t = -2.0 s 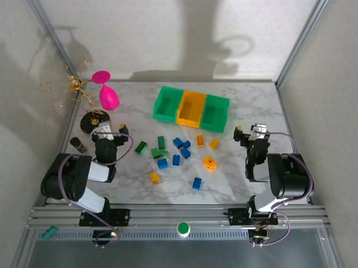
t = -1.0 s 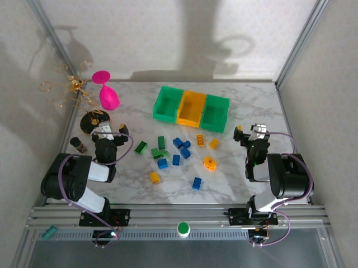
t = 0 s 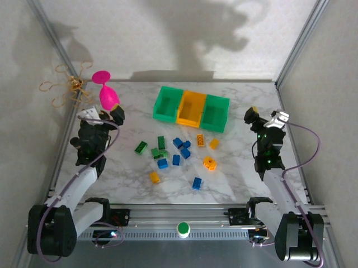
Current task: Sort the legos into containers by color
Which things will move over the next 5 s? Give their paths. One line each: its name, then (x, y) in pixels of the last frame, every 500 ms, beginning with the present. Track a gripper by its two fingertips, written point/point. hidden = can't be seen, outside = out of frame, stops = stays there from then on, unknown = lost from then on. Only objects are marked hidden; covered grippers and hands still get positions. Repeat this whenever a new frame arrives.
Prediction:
robot's left gripper: (97, 109)/(116, 105) (94, 118)/(108, 107) (130, 128)/(145, 124) (152, 142)/(169, 143) (151, 142)/(168, 142) (152, 143)/(169, 143) (152, 142)/(169, 142) (153, 137)/(171, 137) (158, 130)/(178, 130) (160, 127)/(179, 127) (160, 127)/(179, 126)
robot's right gripper: (254, 108)/(272, 116) (237, 117)/(255, 125) (215, 139)/(233, 144) (204, 158)/(223, 163) (192, 163)/(208, 163) (198, 162)/(208, 162) (200, 162)/(208, 161) (205, 144)/(213, 144) (213, 118)/(221, 119) (210, 117)/(217, 118) (209, 118)/(218, 120)

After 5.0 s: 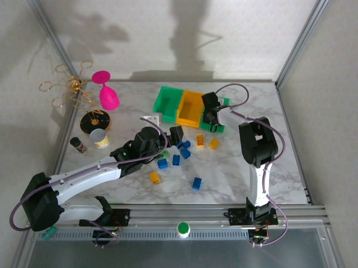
long orange lego brick: (200, 140) (200, 140) (201, 152) (202, 165) (202, 173) stops
green and orange three-bin container: (191, 109) (190, 108) (191, 113) (192, 118) stops
robot's left gripper: (160, 127)/(179, 126) (159, 126)/(178, 125) (154, 127)/(173, 126) (154, 130)/(173, 129) (155, 135)/(174, 134) (155, 136)/(174, 135) (155, 136)/(174, 135) (156, 136)/(174, 135) (157, 133)/(175, 132) stops
robot's right gripper: (209, 118)/(218, 119) (210, 113)/(220, 115) (212, 110)/(224, 112) (214, 124)/(227, 127) (209, 141)/(221, 144) (210, 143)/(219, 147) (212, 143)/(218, 145) (218, 138)/(223, 140) (219, 121)/(224, 123) (214, 119)/(220, 120) (213, 118)/(221, 119)

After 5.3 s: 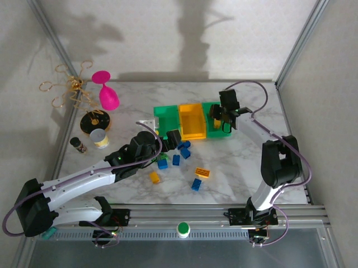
robot's left gripper: (158, 132)/(177, 131) (155, 135)/(173, 134) (155, 148)/(172, 147) (156, 150)/(173, 149) (154, 150)/(171, 148) (153, 150)/(170, 148) (154, 150)/(171, 149) (155, 147)/(173, 146) (163, 140)/(182, 140) (164, 138)/(183, 137) (162, 136)/(180, 135)
robot's right gripper: (214, 112)/(223, 113) (210, 126)/(220, 127) (201, 159)/(213, 159) (201, 175)/(215, 176) (199, 177)/(213, 177) (198, 172)/(211, 171) (202, 171)/(208, 171) (208, 157)/(213, 157) (222, 126)/(228, 127) (219, 114)/(224, 115) (214, 111)/(219, 112)

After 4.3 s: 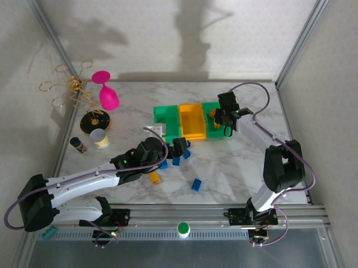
robot's left gripper: (165, 139)/(184, 139) (162, 136)/(181, 135) (161, 135)/(179, 134) (160, 134)/(178, 132) (156, 133)/(174, 131) (144, 142)/(162, 138) (130, 152)/(147, 146) (119, 156)/(136, 149) (115, 157)/(132, 149) stops
robot's right gripper: (220, 117)/(225, 118) (215, 112)/(220, 112) (213, 111)/(219, 112) (212, 109)/(220, 110) (213, 103)/(224, 105) (188, 127)/(199, 127) (167, 160)/(178, 156) (156, 180)/(166, 175) (149, 179)/(159, 175) (151, 179)/(158, 176) (152, 178)/(158, 176)

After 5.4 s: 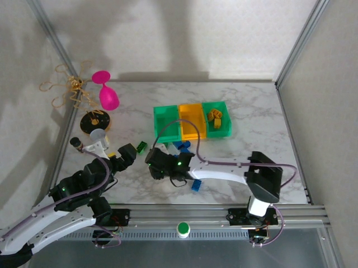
robot's left gripper: (115, 153)/(131, 144) (132, 145)/(150, 139) (146, 138)/(165, 134) (148, 137)/(167, 134) (147, 136)/(165, 133) (143, 136)/(162, 132) (135, 144)/(153, 140) (130, 150)/(148, 146) stops
robot's right gripper: (154, 170)/(161, 167) (187, 133)/(194, 133) (212, 117)/(218, 118) (213, 115)/(220, 116) (212, 112)/(221, 113) (203, 111)/(214, 112) (190, 149)/(203, 147) (186, 178)/(202, 177) (187, 186)/(201, 187) (187, 185)/(195, 185) (188, 184)/(194, 184)

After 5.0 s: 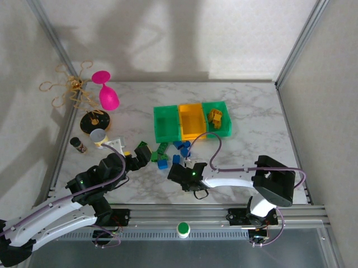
robot's left gripper: (130, 152)/(147, 147) (132, 149)/(150, 144) (138, 141)/(157, 137) (138, 139)/(156, 134) (137, 139)/(156, 134) (137, 139)/(155, 134) (135, 139)/(153, 133) (133, 140)/(151, 134) (131, 149)/(148, 143) stops
robot's right gripper: (188, 184)/(194, 183) (191, 153)/(197, 153) (191, 125)/(196, 125) (192, 120)/(197, 120) (189, 119)/(194, 119) (188, 119)/(194, 119) (187, 117)/(194, 117) (189, 111)/(197, 111) (184, 148)/(193, 146) (184, 157)/(194, 155) (183, 153)/(190, 151)

